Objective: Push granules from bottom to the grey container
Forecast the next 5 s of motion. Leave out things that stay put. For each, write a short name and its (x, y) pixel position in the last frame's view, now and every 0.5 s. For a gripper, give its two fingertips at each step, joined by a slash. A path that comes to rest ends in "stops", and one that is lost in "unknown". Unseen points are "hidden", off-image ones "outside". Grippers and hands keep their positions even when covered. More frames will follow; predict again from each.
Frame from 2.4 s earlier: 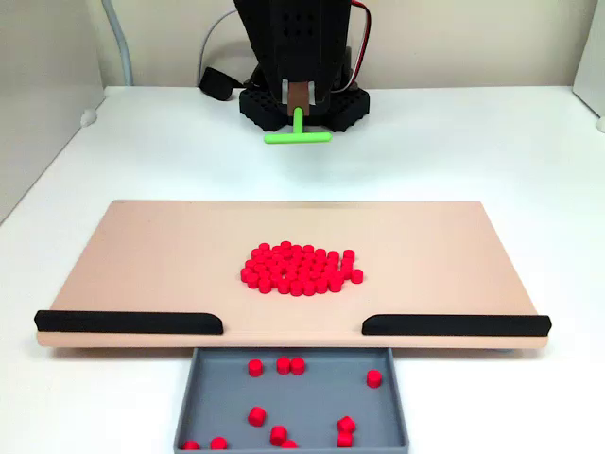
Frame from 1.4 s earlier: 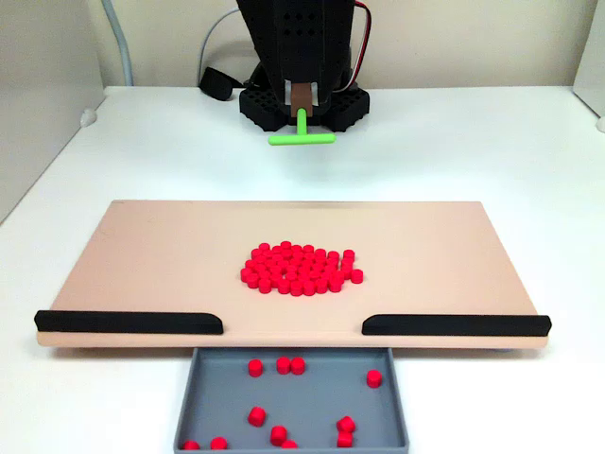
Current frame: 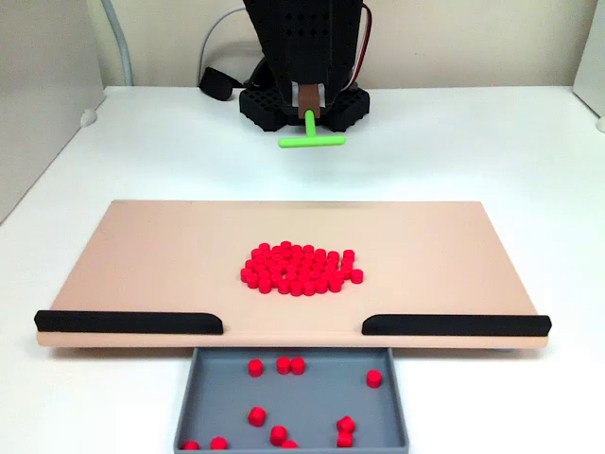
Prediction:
green T-shaped pusher with brown handle: (310, 117) (309, 119) (309, 123) (304, 144) (295, 176) (294, 197) (300, 202) (301, 203) (302, 209) (301, 212) (301, 215)
black robot gripper: (294, 105)/(323, 105) (293, 107)/(321, 107) (293, 110)/(321, 110) (289, 129)/(317, 129) (282, 159)/(311, 159) (282, 178)/(310, 178) (286, 183)/(315, 183) (286, 184)/(315, 184) (287, 191)/(316, 191) (287, 194)/(315, 194) (286, 198)/(315, 198)

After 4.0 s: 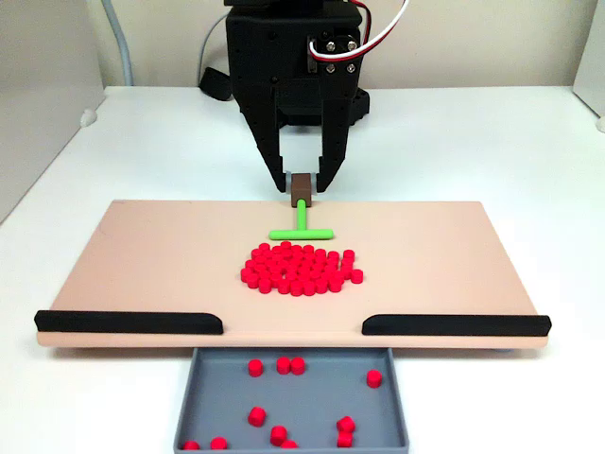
green T-shaped pusher with brown handle: (302, 209) (301, 212) (301, 215) (300, 219) (298, 227) (296, 235) (295, 242) (296, 248) (296, 243) (295, 188) (294, 122)
pile of red granules: (299, 269) (299, 269) (299, 269) (298, 271) (297, 275) (296, 280) (295, 285) (294, 288) stops
black robot gripper: (287, 191)/(316, 191) (287, 194)/(315, 194) (286, 198)/(315, 198) (285, 202)/(315, 202) (283, 210)/(314, 210) (281, 217)/(313, 217) (280, 224)/(312, 224) (280, 229)/(313, 229) (280, 223)/(313, 223) (278, 171)/(312, 171) (278, 112)/(309, 112)

